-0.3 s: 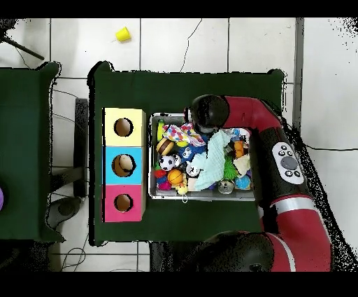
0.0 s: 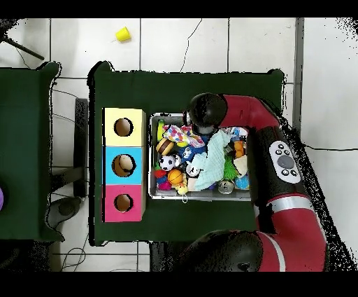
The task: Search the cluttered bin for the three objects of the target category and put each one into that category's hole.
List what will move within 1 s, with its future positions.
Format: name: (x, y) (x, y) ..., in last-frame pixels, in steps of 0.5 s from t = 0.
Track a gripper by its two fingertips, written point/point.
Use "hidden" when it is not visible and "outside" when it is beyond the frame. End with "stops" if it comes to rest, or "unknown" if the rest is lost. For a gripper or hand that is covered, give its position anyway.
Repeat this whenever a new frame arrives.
gripper: (190, 120)/(200, 118) (185, 126)/(196, 124) (187, 126)/(198, 124)

